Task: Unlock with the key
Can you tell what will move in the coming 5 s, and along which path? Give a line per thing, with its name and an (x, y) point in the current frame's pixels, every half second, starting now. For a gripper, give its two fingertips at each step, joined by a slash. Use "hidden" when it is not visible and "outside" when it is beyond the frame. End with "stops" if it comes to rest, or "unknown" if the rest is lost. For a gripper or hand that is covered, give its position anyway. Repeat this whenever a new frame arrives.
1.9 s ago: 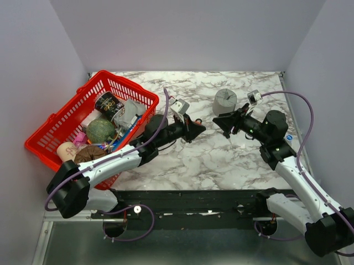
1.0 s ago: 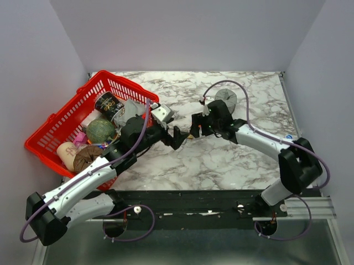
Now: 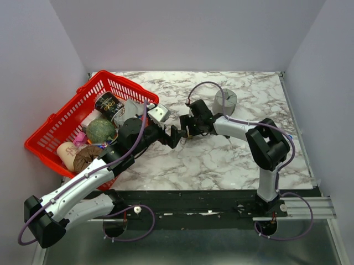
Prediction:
small brass padlock: (186, 138) (184, 146) (183, 153) (182, 150) hidden (183, 151) (185, 148) (184, 151) (184, 151) hidden (179, 146)
robot's left gripper: (170, 117)/(185, 130) (169, 117)/(185, 130) (170, 118)/(185, 130) (170, 119)/(186, 132) (170, 119)/(186, 132) (170, 119)/(185, 131) (170, 119)/(185, 131) (169, 118)/(184, 131) (169, 118)/(184, 131) (169, 118)/(185, 131) (156, 112)/(174, 123)
robot's right gripper: (181, 135)/(193, 132) (171, 141)/(181, 137) (174, 147)/(184, 142) (172, 159)/(182, 153) (179, 152)/(190, 148) (179, 145)/(190, 141) (179, 152)/(191, 149) (174, 149)/(186, 146) (175, 149)/(186, 145) (179, 148)/(187, 145) (176, 145)/(183, 143)

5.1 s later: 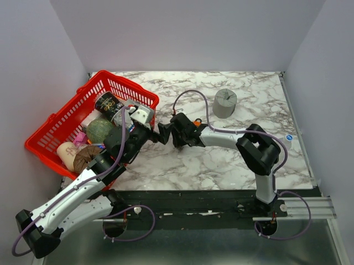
small brass padlock: (179, 146) (179, 133) (179, 127) (180, 126) (180, 126) (180, 126) (180, 126) (180, 126) (180, 126) (180, 126) hidden
black-headed keys on a ring: hidden hidden (227, 136) (227, 136) (228, 136) (228, 136) (227, 134) (215, 129) (205, 134) (199, 138) (197, 136)
robot's left gripper: (155, 112)/(173, 122) (154, 112)/(173, 122) (155, 112)/(173, 122) (155, 112)/(174, 122) (156, 113)/(174, 123) (156, 113)/(174, 123) (156, 112)/(174, 122) (166, 118)/(182, 130) (181, 126)/(193, 141) (181, 119)/(191, 128) (190, 125)/(195, 131)
robot's right gripper: (175, 142)/(181, 140) (175, 128)/(181, 127) (172, 126)/(184, 125) (186, 117)/(201, 117) (223, 129)/(238, 132) (225, 131)/(233, 133) (227, 130)/(227, 130) (217, 126)/(217, 126) (206, 133)/(206, 133) (202, 137)/(202, 137) (199, 136)/(199, 136)

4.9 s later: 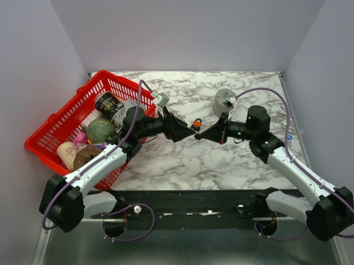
black-headed keys on a ring: (197, 136) (195, 138) (195, 141) (194, 143) (193, 144) (194, 146) (200, 141) (221, 130) (234, 132) stops
robot's left gripper: (188, 124)/(195, 131) (193, 128)/(195, 130) (193, 132)/(193, 132) (193, 133)/(193, 133) (194, 135)/(194, 135) (194, 136)/(194, 136) (188, 128)/(196, 138) (193, 125)/(208, 136) (193, 118)/(208, 125) (189, 121)/(204, 127) (191, 124)/(200, 128)
robot's right gripper: (200, 135)/(200, 135) (198, 136)/(198, 136) (198, 137)/(202, 131) (197, 141)/(201, 135) (195, 145)/(196, 141) (194, 144)/(194, 144) (201, 140)/(201, 140) (225, 127)/(225, 127) (237, 130)/(237, 130) stops

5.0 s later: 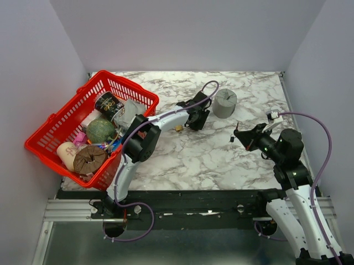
orange and black padlock: (196, 125) hidden (200, 120) (197, 121) (196, 121) (196, 121) (196, 121) (196, 121) (196, 121) (198, 119) (200, 117)
black-headed keys on a ring: (234, 135) (234, 135) (225, 138) (203, 146) (196, 140) (195, 140) (195, 140) (195, 139) (195, 139) (195, 137) (199, 136)
robot's left gripper: (192, 124)/(200, 127) (191, 128)/(199, 130) (197, 121)/(205, 120) (193, 124)/(201, 123) (193, 124)/(201, 123) (193, 125)/(201, 123) (194, 125)/(201, 124) (193, 125)/(201, 123) (193, 124)/(201, 124) (194, 122)/(203, 122) (198, 121)/(206, 121)
robot's right gripper: (236, 132)/(236, 132) (236, 133)/(236, 133) (226, 137)/(226, 137) (201, 146)/(201, 146) (197, 139)/(197, 139) (196, 139)/(196, 139) (196, 139)/(196, 139) (196, 138)/(196, 138) (197, 138)/(197, 138) (198, 135)/(198, 135) (201, 133)/(201, 133)

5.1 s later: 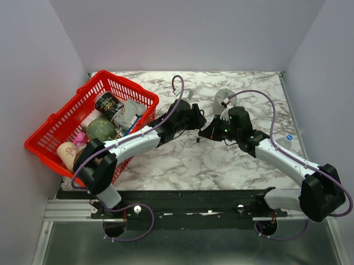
orange and black padlock: (201, 116) (202, 115) (204, 114) (206, 113) (209, 112) (209, 112) (209, 111) (209, 110) (210, 108) (214, 103) (216, 102)
black-headed keys on a ring: (199, 135) (200, 134) (201, 134) (205, 132) (207, 130) (207, 130) (207, 129) (207, 126) (209, 125) (212, 123) (214, 122)
robot's left gripper: (198, 121)/(206, 121) (199, 120)/(207, 120) (200, 120)/(209, 119) (203, 118)/(211, 118) (205, 117)/(213, 117) (206, 117)/(214, 117) (206, 116)/(214, 116) (206, 116)/(215, 116) (207, 115)/(215, 115) (213, 108)/(220, 110) (216, 106)/(223, 108)
robot's right gripper: (201, 133)/(201, 133) (203, 132)/(203, 132) (204, 131)/(204, 131) (206, 129)/(206, 129) (210, 128)/(210, 128) (209, 127)/(209, 127) (210, 126)/(210, 126) (209, 123)/(209, 123) (210, 122)/(210, 122) (215, 117)/(215, 117) (217, 115)/(217, 115)

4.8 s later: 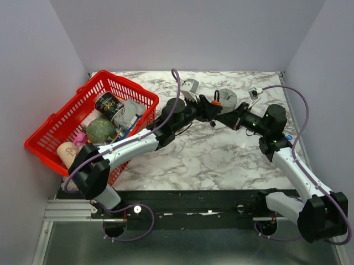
orange and black padlock: (216, 101) (216, 104) (214, 126) (204, 136) (204, 142) (202, 143) (201, 141) (197, 145) (194, 159) (193, 166) (192, 165)
black-headed keys on a ring: (213, 121) (215, 124) (209, 140) (196, 152) (194, 156) (193, 155) (189, 154) (186, 159) (185, 173) (185, 181) (184, 181)
robot's left gripper: (215, 106)/(223, 108) (215, 109)/(223, 111) (211, 127)/(217, 129) (203, 138)/(206, 142) (204, 143)/(205, 147) (202, 143)/(204, 148) (197, 139)/(201, 144) (191, 143)/(198, 148) (185, 160)/(193, 163) (188, 170)/(196, 171) (186, 167)/(194, 167)
robot's right gripper: (216, 115)/(216, 115) (217, 117)/(219, 116) (223, 116)/(232, 109) (219, 123)/(226, 113) (210, 135)/(212, 124) (207, 135)/(207, 133) (206, 132)/(206, 132) (202, 134)/(202, 134) (202, 140)/(205, 135) (203, 140)/(208, 135) (204, 139)/(209, 134)

